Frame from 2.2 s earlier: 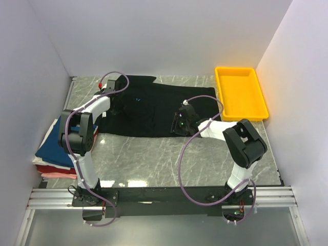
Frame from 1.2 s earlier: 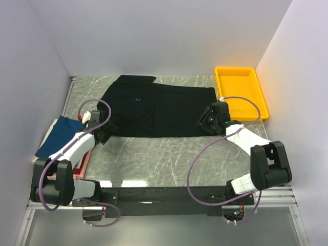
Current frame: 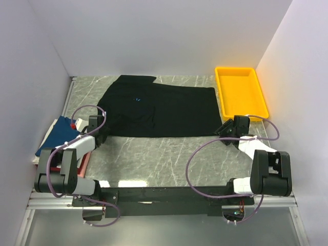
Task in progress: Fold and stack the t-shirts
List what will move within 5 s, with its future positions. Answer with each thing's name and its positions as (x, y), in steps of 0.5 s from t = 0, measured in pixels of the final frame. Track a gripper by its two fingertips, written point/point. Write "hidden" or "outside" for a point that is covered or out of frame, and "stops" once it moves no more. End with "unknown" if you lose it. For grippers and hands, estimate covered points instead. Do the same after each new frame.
black t-shirt: (158, 109) (158, 109) (158, 108) (158, 117) (159, 126) (160, 129) stops
robot's left gripper: (104, 136)/(106, 131) (105, 133)/(105, 133) (104, 128)/(104, 128) (98, 135)/(98, 135) (100, 155)/(100, 153) (96, 144)/(103, 131) (118, 124)/(128, 115) (121, 103)/(130, 95) (113, 92)/(122, 87) (120, 90)/(125, 87) (119, 91)/(123, 89)
robot's right gripper: (215, 131)/(219, 137) (218, 131)/(220, 134) (220, 131)/(220, 131) (225, 136)/(225, 136) (225, 151)/(228, 155) (222, 140)/(228, 147) (214, 131)/(220, 136) (208, 126)/(213, 130) (206, 125)/(211, 129) stops

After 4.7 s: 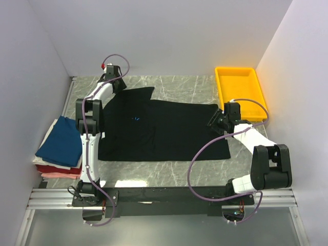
robot's left gripper: (121, 90)/(125, 88) (119, 91)/(123, 89) (121, 92)/(126, 90) (126, 92)/(130, 92) (128, 92)/(128, 92) (127, 81)/(127, 81) (129, 89)/(139, 88) (134, 92)/(136, 92) (134, 88)/(134, 88) stops
robot's right gripper: (205, 125)/(210, 128) (205, 125)/(210, 128) (205, 125)/(209, 128) (205, 125)/(209, 128) (204, 124)/(208, 128) (204, 125)/(208, 128) (204, 125)/(208, 128) (203, 124)/(207, 128) (203, 113)/(208, 116) (207, 99)/(212, 102) (207, 105)/(213, 108)

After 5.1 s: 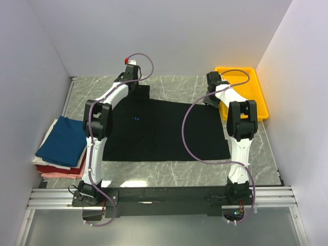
black t-shirt: (160, 129) (160, 129) (160, 128) (160, 131) (160, 137) (160, 139) stops
robot's left gripper: (134, 87)/(134, 87) (134, 87)/(134, 87) (131, 82)/(131, 82) (126, 91)/(126, 91) (121, 111)/(121, 111) (123, 127)/(123, 127) (123, 135)/(123, 135) (122, 137)/(122, 137) (123, 137)/(123, 137) (122, 136)/(122, 136) (121, 140)/(121, 140)
robot's right gripper: (208, 105)/(213, 107) (209, 105)/(212, 107) (211, 105)/(211, 105) (214, 107)/(214, 107) (215, 120)/(215, 120) (212, 129)/(212, 129) (212, 130)/(215, 132) (218, 130)/(222, 134) (218, 132)/(219, 133) (222, 132)/(222, 132) (222, 135)/(223, 135)

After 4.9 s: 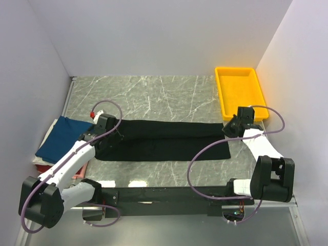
robot's left gripper: (121, 138)/(121, 138) (119, 145)/(125, 141) (118, 129)/(123, 125) (120, 132)/(126, 127) (120, 134)/(125, 130) (119, 135)/(124, 131) (116, 134)/(122, 129) (119, 135)/(122, 133) (124, 141)/(124, 141) (126, 157)/(126, 157) (120, 147)/(126, 142)
robot's right gripper: (223, 132)/(223, 132) (221, 136)/(225, 139) (219, 126)/(223, 129) (218, 129)/(222, 132) (220, 130)/(220, 130) (221, 131)/(221, 131) (220, 136)/(220, 136) (219, 139)/(219, 139) stops

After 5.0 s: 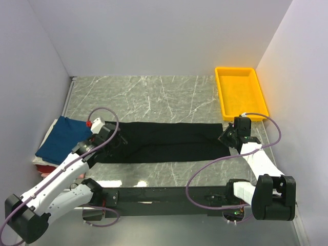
robot's left gripper: (119, 146)/(126, 141) (116, 143)/(125, 137) (116, 140)/(123, 136) (125, 143)/(127, 142) (129, 153)/(130, 153) (129, 161)/(129, 161) (128, 162)/(128, 162) (128, 162)/(128, 162) (129, 161)/(129, 161) (129, 161)/(129, 161) (128, 147)/(128, 147)
robot's right gripper: (218, 139)/(218, 139) (218, 139)/(218, 139) (217, 139)/(217, 139) (217, 139)/(217, 139) (218, 139)/(218, 139) (224, 141)/(224, 141) (224, 141)/(225, 142) (221, 132)/(223, 135) (221, 133)/(224, 136) (218, 134)/(221, 137) (221, 131)/(221, 131)

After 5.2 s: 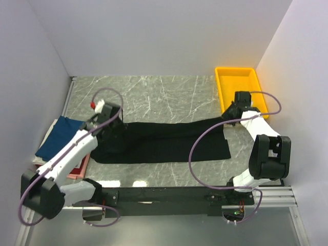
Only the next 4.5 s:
black t-shirt: (160, 141) (161, 136) (161, 132) (161, 133) (161, 138) (161, 140) stops
robot's left gripper: (124, 127)/(124, 127) (120, 94)/(120, 94) (122, 94)/(122, 94) (125, 99)/(125, 99) (129, 123)/(129, 123) (130, 135)/(131, 135) (132, 144)/(132, 144) (131, 145)/(131, 145) stops
robot's right gripper: (222, 120)/(222, 120) (221, 108)/(221, 108) (222, 98)/(222, 98) (222, 101)/(222, 101) (224, 115)/(224, 115) (225, 127)/(225, 127) (225, 131)/(229, 135) (224, 133)/(227, 137) (225, 135)/(225, 135) (227, 133)/(227, 133)

